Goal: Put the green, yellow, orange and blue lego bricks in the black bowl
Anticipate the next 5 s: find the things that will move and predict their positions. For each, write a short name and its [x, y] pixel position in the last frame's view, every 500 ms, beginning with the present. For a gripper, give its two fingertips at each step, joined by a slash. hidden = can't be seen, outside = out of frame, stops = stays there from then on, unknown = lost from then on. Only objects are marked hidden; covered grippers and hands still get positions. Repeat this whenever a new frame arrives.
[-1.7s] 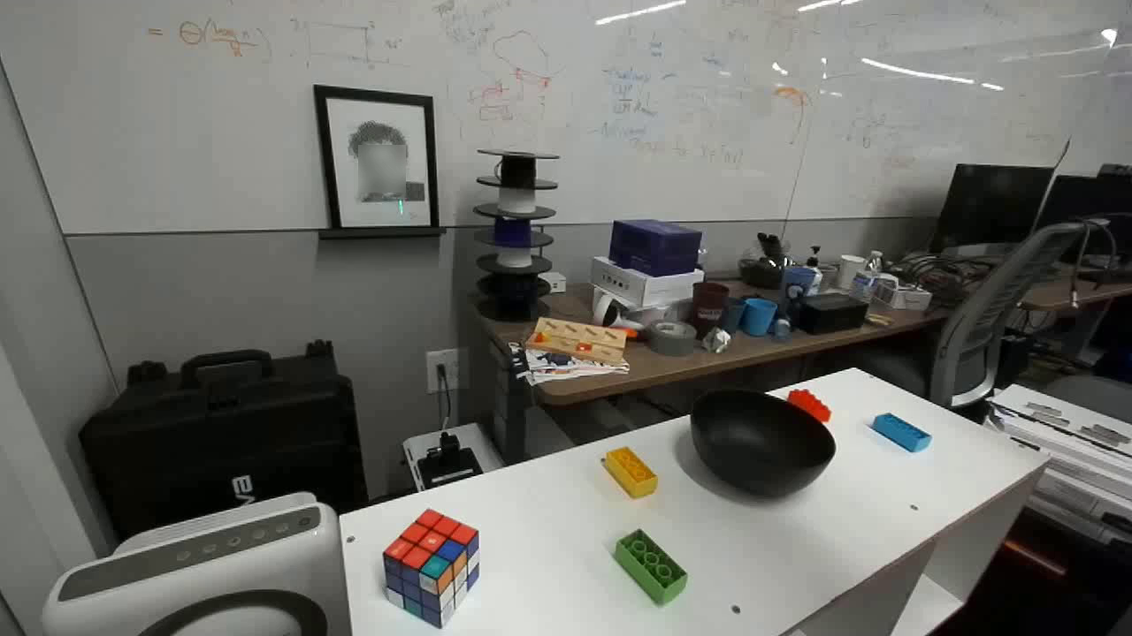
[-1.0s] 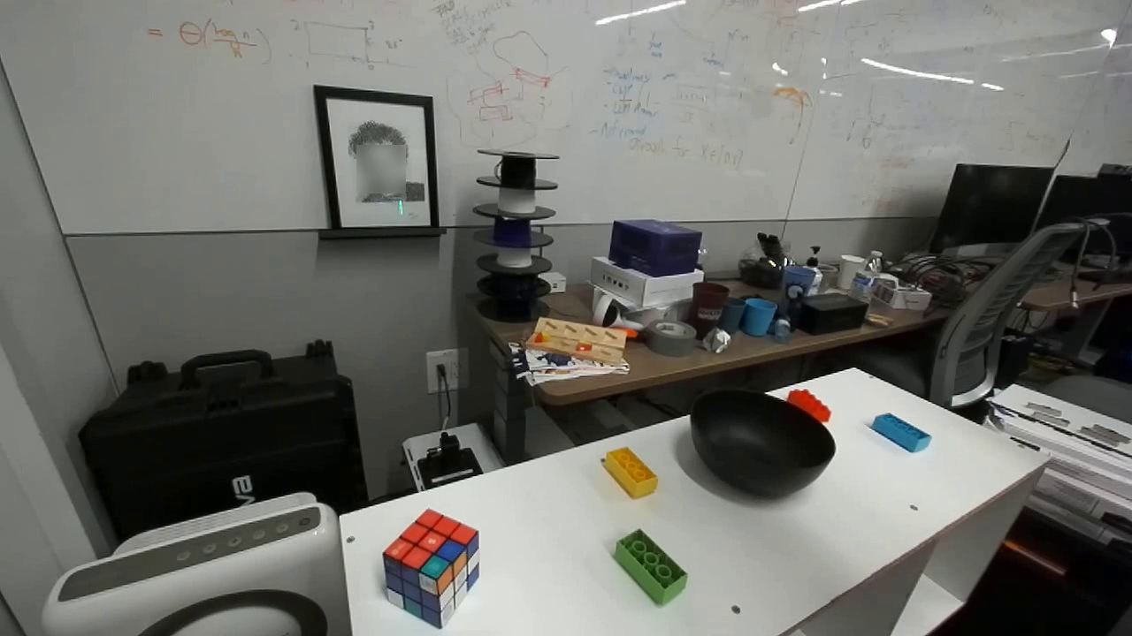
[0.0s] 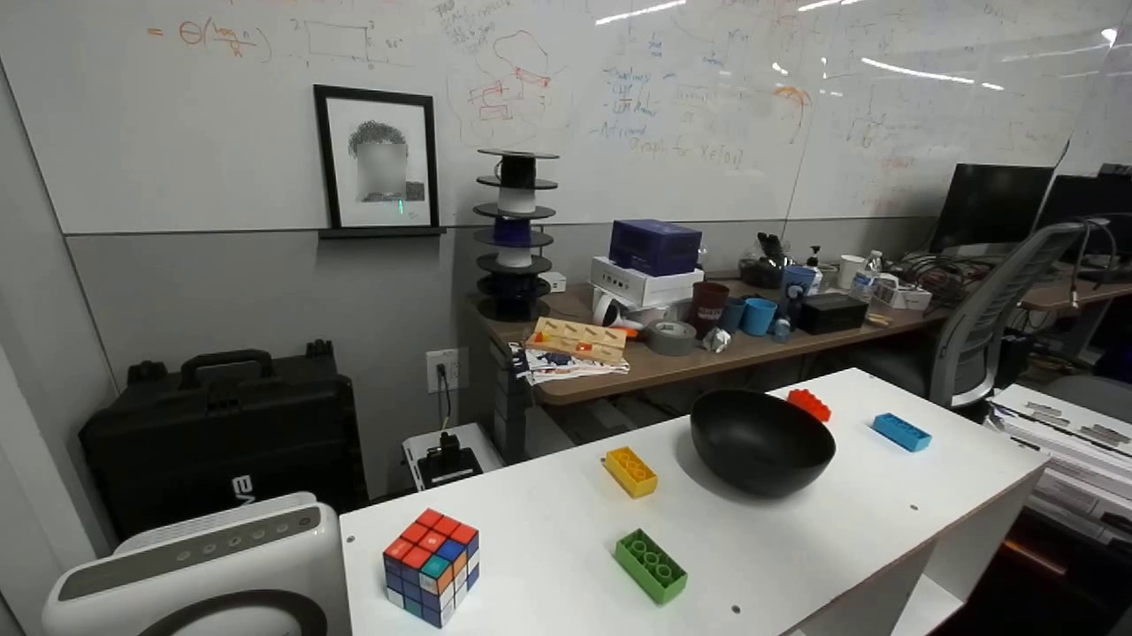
green lego brick: [651, 565] [651, 565] [651, 565] [651, 565] [651, 565] [651, 565] [678, 527] [719, 469] [760, 411] [830, 386] [876, 382]
gripper: outside outside [975, 331]/[890, 364] [829, 465]/[743, 489] [764, 532]/[684, 562] [678, 555]/[602, 590] [643, 561]/[589, 586] [665, 561]/[635, 572] [739, 435]/[707, 435] [885, 377]/[852, 374] [889, 387]/[856, 383]

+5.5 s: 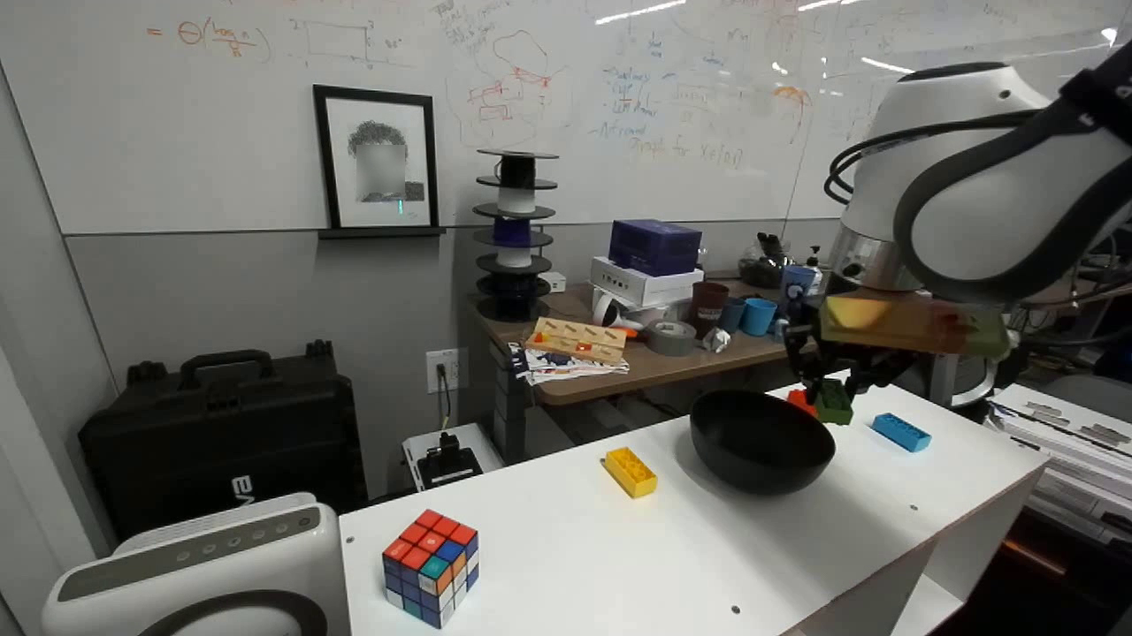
green lego brick: [830, 401] [722, 441] [752, 452] stops
gripper: [842, 405]/[812, 401] [820, 381]/[759, 372] [806, 339]/[725, 332] [804, 320]/[703, 327] [812, 322]/[713, 330] [808, 355]/[724, 371] [724, 381]/[665, 400] [656, 400]/[601, 418] [648, 431]/[592, 446] [658, 459]/[600, 474] [652, 472]/[604, 484]

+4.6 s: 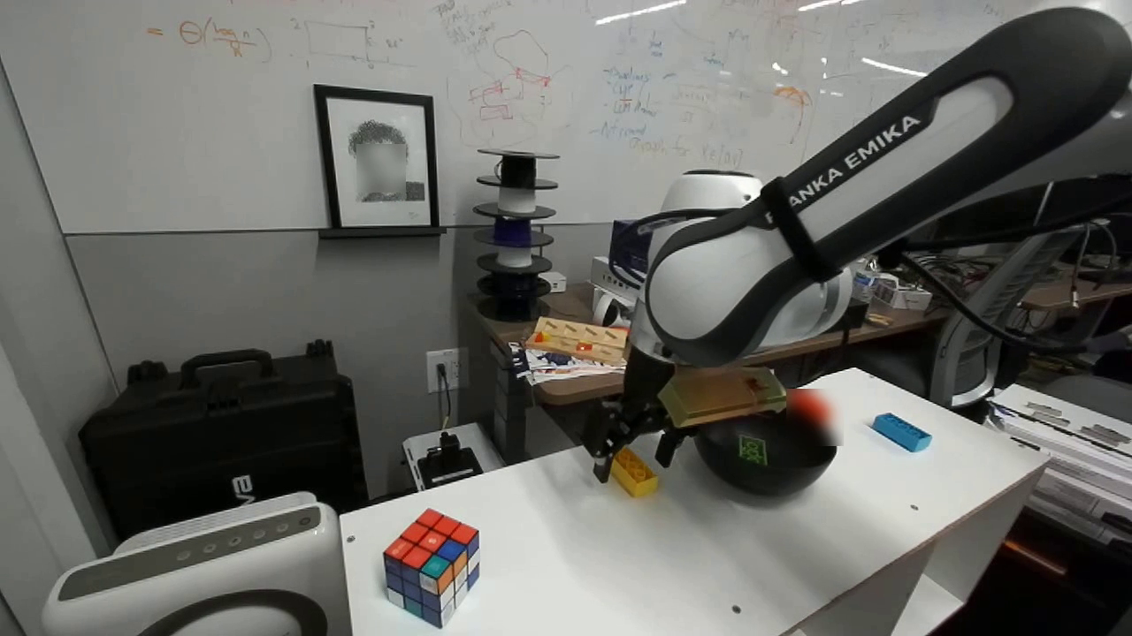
yellow lego brick: [630, 472] [630, 472] [612, 486] [643, 455] [694, 407] [747, 381] [776, 414] [762, 447] stops
gripper: [659, 463]/[603, 478] [646, 472]/[604, 482] [618, 484]/[595, 490] [611, 437]/[587, 443] [668, 352]/[643, 356] [756, 382]/[730, 386] [818, 380]/[775, 389] [786, 284]/[719, 302] [741, 248]/[668, 268] [745, 248]/[671, 268] [782, 229]/[714, 242]

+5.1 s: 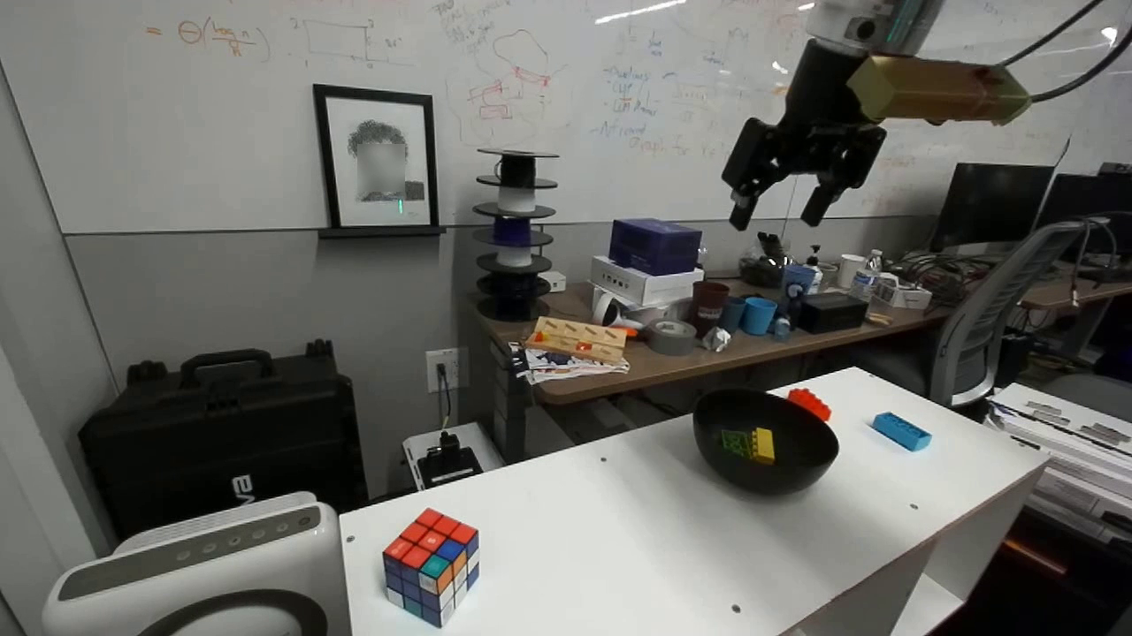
gripper: [805, 223]/[739, 228] [898, 247]/[833, 232] [954, 310]/[887, 291] [950, 351]/[887, 338] [906, 367]/[848, 357] [864, 384]/[809, 373] [869, 406]/[814, 395] [852, 401]/[799, 391] [838, 413]/[787, 403] [807, 406]/[784, 402] [810, 412]/[789, 408]

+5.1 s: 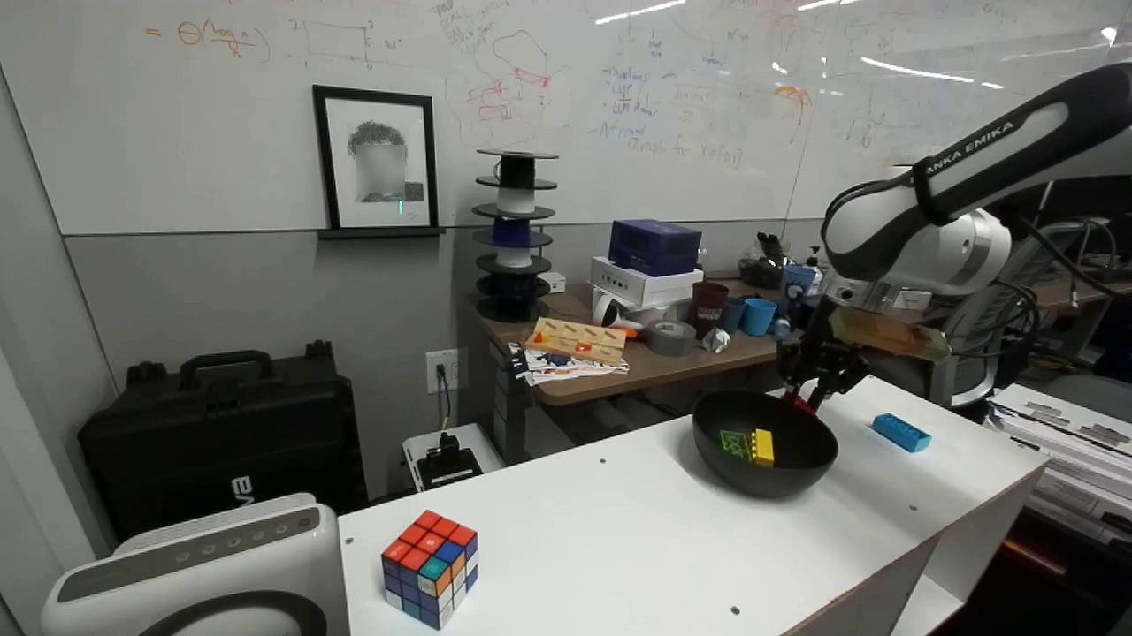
orange lego brick: [800, 408] [780, 353] [762, 359] [743, 426] [729, 440] stops
gripper: [810, 411]/[790, 407] [791, 352]/[770, 349] [785, 344]/[762, 340] [807, 374]/[758, 366] [850, 323]/[794, 311] [931, 311]/[876, 299] [923, 314]/[868, 302] [929, 321]/[875, 309] [980, 358]/[933, 347] [979, 397]/[944, 405] [923, 404]/[891, 418]

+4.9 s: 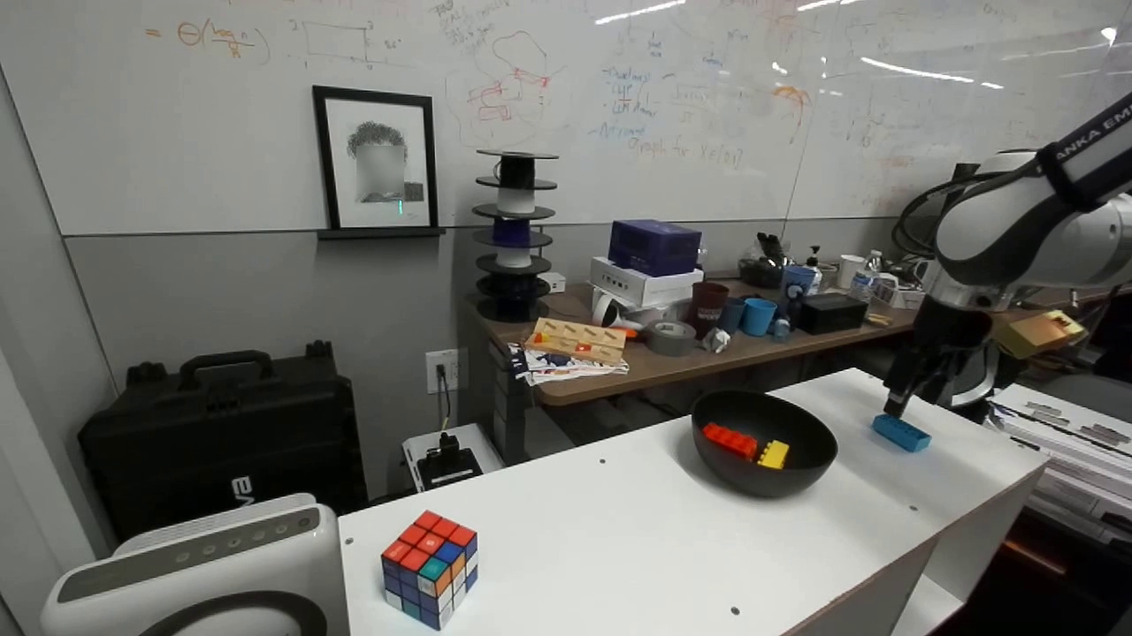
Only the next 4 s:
blue lego brick: [902, 431] [903, 431] [910, 429] [908, 421] [830, 348] [782, 359] [766, 390] [762, 437] [762, 440]
gripper: [927, 403]/[895, 416] [924, 416]/[894, 429] [924, 432]/[911, 436] [923, 425]/[909, 429] [847, 349]/[834, 353] [794, 366]/[781, 368] [787, 380]/[771, 383] [801, 357]/[765, 363] [880, 313]/[833, 312]

